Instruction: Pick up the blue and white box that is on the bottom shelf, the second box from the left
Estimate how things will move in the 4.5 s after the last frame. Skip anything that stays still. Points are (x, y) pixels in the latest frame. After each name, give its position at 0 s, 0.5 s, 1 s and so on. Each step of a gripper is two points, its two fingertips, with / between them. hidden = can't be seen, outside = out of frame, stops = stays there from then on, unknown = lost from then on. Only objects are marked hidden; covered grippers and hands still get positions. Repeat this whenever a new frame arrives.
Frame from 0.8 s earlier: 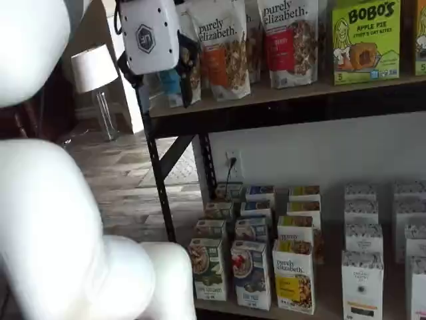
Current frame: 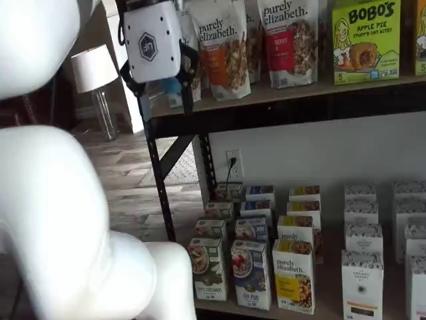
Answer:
gripper: (147, 115)/(185, 109) (150, 139)/(187, 136) (160, 169)/(194, 167) (168, 202)/(201, 202) (175, 226)/(205, 226) (187, 236)/(216, 235) (201, 238)/(228, 237) (208, 244)/(234, 244) (211, 249)/(235, 249) (219, 250)/(243, 249)

